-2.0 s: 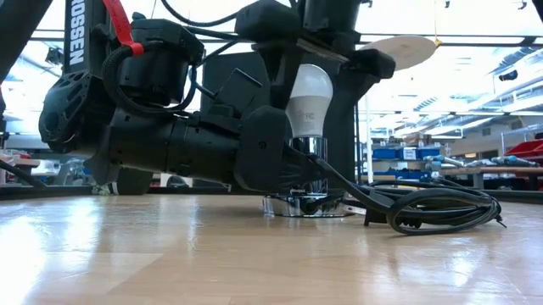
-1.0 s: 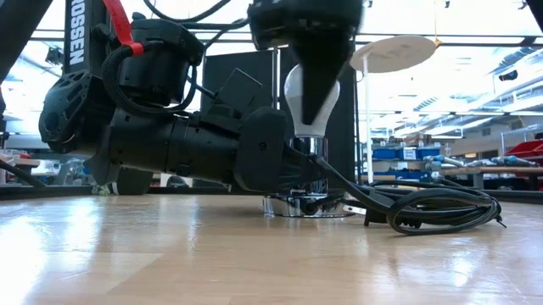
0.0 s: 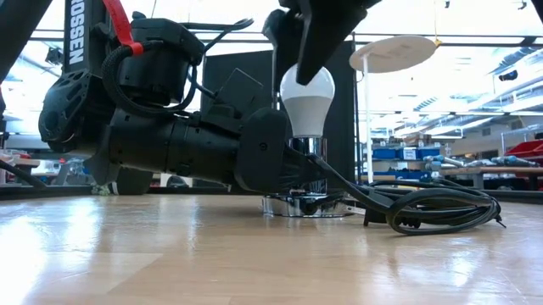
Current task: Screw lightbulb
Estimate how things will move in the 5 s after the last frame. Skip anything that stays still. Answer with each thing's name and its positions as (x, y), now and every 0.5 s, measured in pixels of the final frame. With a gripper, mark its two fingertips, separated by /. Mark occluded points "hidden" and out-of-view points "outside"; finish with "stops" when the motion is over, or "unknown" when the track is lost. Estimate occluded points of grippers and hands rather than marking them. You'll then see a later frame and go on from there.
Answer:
white light bulb: (307, 103) (319, 103) (323, 103) (323, 103) (323, 99) (325, 67) (356, 96) (397, 136) (413, 151) (408, 159) (381, 186)
chrome lamp socket base: (306, 181) (306, 181) (306, 181) (306, 181) (306, 181) (306, 181) (296, 181) (276, 180) (272, 180) (271, 180) (260, 180)
coiled black power cord: (421, 204) (421, 204) (421, 204) (421, 204) (421, 204) (420, 204) (406, 203) (369, 201) (360, 200) (358, 200) (344, 200)
robot's left gripper: (312, 181)/(327, 180) (312, 180)/(327, 179) (312, 179)/(327, 179) (312, 179)/(327, 179) (312, 179)/(327, 179) (312, 180)/(327, 180) (299, 182)/(315, 183) (272, 185)/(286, 186) (276, 191)/(291, 193) (260, 187)/(271, 187) (256, 178)/(264, 177)
robot's right gripper: (300, 84)/(275, 92) (322, 87)/(324, 95) (312, 101)/(313, 106) (321, 134)/(318, 130) (315, 136)/(314, 133) (318, 89)/(316, 87) (356, 121)/(353, 112) (405, 170)/(398, 156) (426, 176)/(421, 164) (420, 178)/(419, 172) (416, 178)/(415, 172)

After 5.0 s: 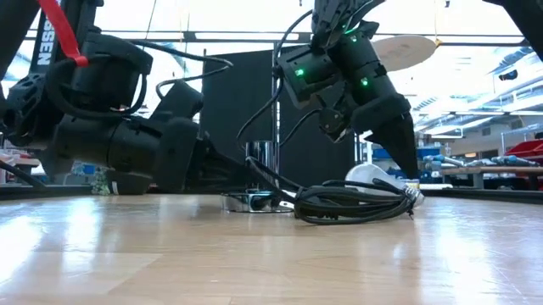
robot's left gripper: (256, 178)/(264, 177) (252, 159)/(259, 155) (223, 109)/(229, 101) (196, 23)/outside outside outside outside (22, 14)/outside (20, 52)/outside (23, 17)/outside (22, 31)/outside
robot's right gripper: (416, 178)/(415, 172) (372, 143)/(378, 143) (339, 72)/(344, 78) (377, 56)/(367, 63) (421, 114)/(387, 113) (430, 81)/(390, 95) (529, 65)/(446, 94) outside/(475, 96) outside/(464, 95) outside/(463, 95) outside/(467, 75)

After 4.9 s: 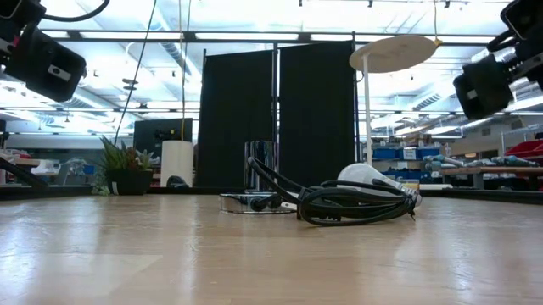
robot's left gripper: (22, 26)/outside (21, 12)/outside (42, 36)/outside (103, 65)/(57, 30) (130, 80)/(103, 52) (144, 91)/(128, 68) (146, 90)/(132, 68) (146, 91)/(131, 68) (146, 93)/(132, 70) (148, 116)/(135, 97) (148, 116)/(135, 97)
robot's right gripper: outside/(463, 64) outside/(486, 124) outside/(488, 108) (499, 31)/(449, 69) (439, 61)/(419, 87) (415, 82)/(411, 102) stops

